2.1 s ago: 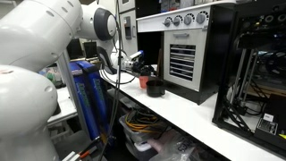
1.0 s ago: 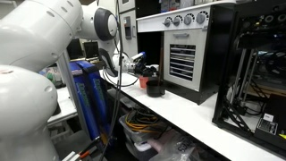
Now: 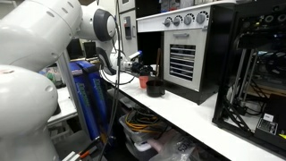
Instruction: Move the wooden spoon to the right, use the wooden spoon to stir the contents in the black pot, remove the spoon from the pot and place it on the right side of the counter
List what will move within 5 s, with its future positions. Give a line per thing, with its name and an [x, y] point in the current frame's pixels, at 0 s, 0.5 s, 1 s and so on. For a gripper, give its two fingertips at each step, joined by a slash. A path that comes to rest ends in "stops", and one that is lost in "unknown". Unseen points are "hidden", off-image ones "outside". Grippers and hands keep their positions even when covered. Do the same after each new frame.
wooden spoon: [157, 72] [159, 71] [161, 71] [161, 71] [160, 72] [159, 71] [158, 71] [158, 69] [159, 62] [156, 53] [149, 48]
gripper: [157, 73]/[156, 74] [157, 73]/[156, 74] [161, 73]/[160, 74] [162, 73]/[161, 74] [160, 73]/[159, 74] [156, 73]/[155, 73] [156, 73]/[155, 73] [158, 71]/[157, 72] [159, 64]/[158, 64] [157, 54]/[156, 55] [151, 50]/[150, 50]

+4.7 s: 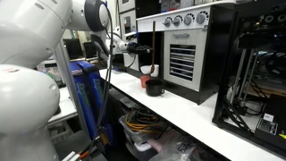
wooden spoon: [153, 48] [145, 48] [138, 48] [138, 55] [138, 62] [149, 70] [163, 77] [170, 83] [172, 87] [171, 91] [170, 97]
gripper: [154, 50]/[153, 51] [147, 50]/[146, 51] [138, 51]/[136, 51] [130, 56]/[128, 56] [134, 66]/[132, 66] [150, 73]/[148, 74] [163, 78]/[162, 79] [169, 84]/[168, 85] [170, 87]/[169, 88] [170, 91]/[169, 92] [170, 97]/[169, 99]

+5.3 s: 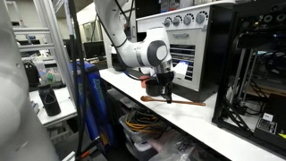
wooden spoon: [171, 101] [173, 104] [175, 104] [174, 105] [172, 106] [172, 108] stops
gripper: [170, 101]/[169, 102] [172, 104]/[171, 105] [176, 103]/[176, 104] [174, 105]/[173, 106] [172, 106]/[172, 107] [171, 107]/[171, 109] [171, 105]/[170, 111] [167, 93]/[164, 100] [159, 77]/[153, 83] [147, 72]/[136, 79] [145, 75]/[131, 81]

